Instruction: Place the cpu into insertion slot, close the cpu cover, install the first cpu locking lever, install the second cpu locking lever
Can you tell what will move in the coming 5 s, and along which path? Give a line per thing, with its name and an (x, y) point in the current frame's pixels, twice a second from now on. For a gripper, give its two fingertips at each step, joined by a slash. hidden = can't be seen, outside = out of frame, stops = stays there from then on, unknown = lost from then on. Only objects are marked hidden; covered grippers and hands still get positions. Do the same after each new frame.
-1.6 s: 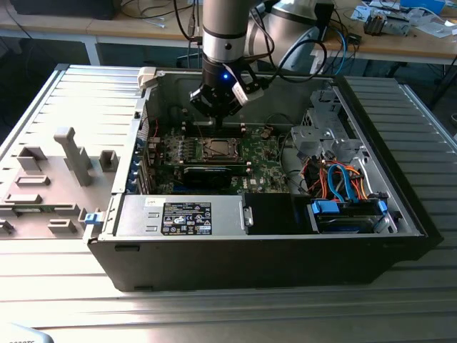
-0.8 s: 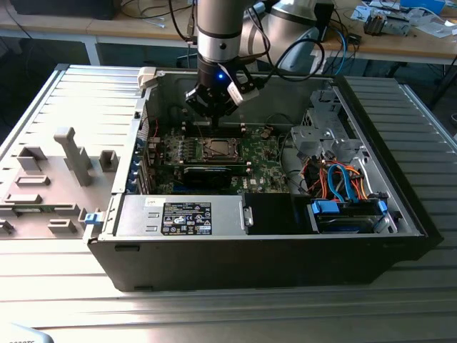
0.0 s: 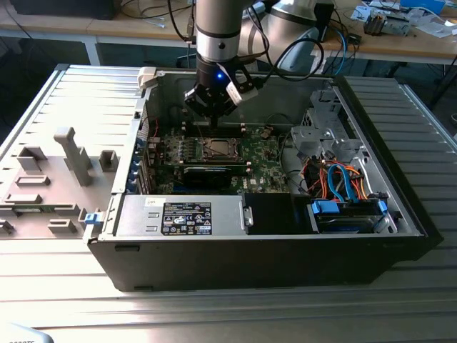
gripper: (214, 128)/(214, 128) (214, 128)/(214, 128) (214, 127)/(213, 127) (213, 127)/(213, 127) (212, 127)/(211, 127) (209, 127)/(209, 127) (205, 127)/(205, 127) (199, 128)/(199, 128) (194, 128)/(193, 128) (191, 126)/(191, 126) (190, 124)/(189, 124)

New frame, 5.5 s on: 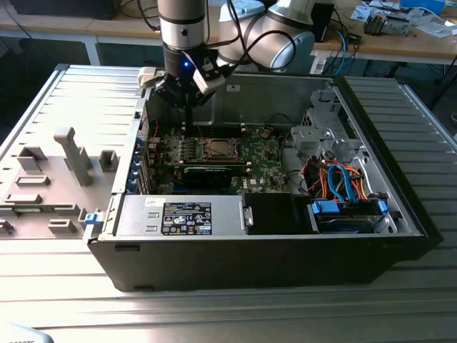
metal cpu locking lever: (201, 133) (201, 133) (201, 133) (201, 132) (202, 132) (202, 131) (202, 131) (203, 130) (203, 130) (205, 130) (214, 131)
gripper: (190, 120)/(189, 120) (190, 119)/(190, 119) (190, 119)/(190, 119) (193, 119)/(192, 119) (194, 119)/(194, 119) (196, 119)/(196, 119) (197, 119)/(197, 119) (199, 119)/(199, 119) (200, 119)/(200, 119) stops

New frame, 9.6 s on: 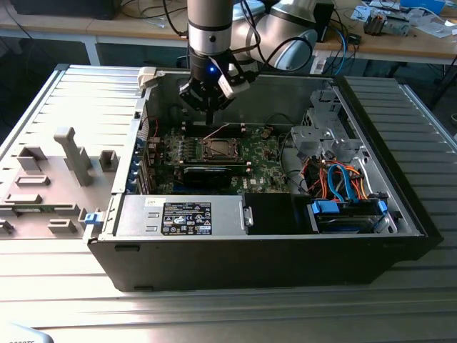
gripper: (210, 123)/(210, 123) (210, 123)/(210, 123) (210, 123)/(210, 123) (210, 125)/(210, 125) (210, 126)/(210, 126) (210, 127)/(210, 127) (211, 128)/(211, 128) (212, 129)/(212, 129) (213, 131)/(213, 131) (214, 132)/(214, 132) (215, 134)/(215, 134)

